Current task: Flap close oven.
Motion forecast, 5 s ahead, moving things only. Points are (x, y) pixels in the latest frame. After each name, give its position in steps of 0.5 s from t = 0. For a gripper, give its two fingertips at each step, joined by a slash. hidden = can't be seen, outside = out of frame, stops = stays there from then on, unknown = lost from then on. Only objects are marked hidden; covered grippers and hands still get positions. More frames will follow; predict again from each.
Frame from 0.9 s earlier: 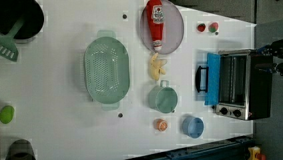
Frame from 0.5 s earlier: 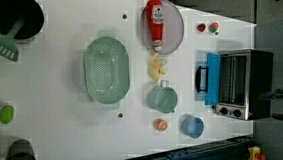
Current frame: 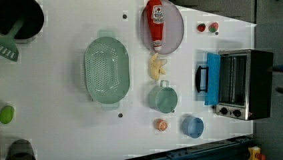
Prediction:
blue oven door with black handle: (211, 79) (211, 79) (211, 79) (211, 79) (211, 79) (211, 79) (211, 79) (213, 79) (223, 80) (232, 80) (234, 80)
robot gripper: (270, 69)/(275, 89) (217, 71)/(228, 83) (195, 69)/(207, 77) (197, 66)/(207, 74) (197, 66)/(207, 74) (198, 66)/(208, 74) (199, 66)/(209, 74) (201, 64)/(212, 72) (218, 60)/(229, 68) (231, 56)/(243, 64) (233, 56)/(246, 64)

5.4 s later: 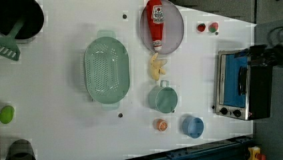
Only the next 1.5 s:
robot gripper: (234, 56)/(248, 64) (260, 49)/(271, 66) outside (280, 80)/(282, 96)

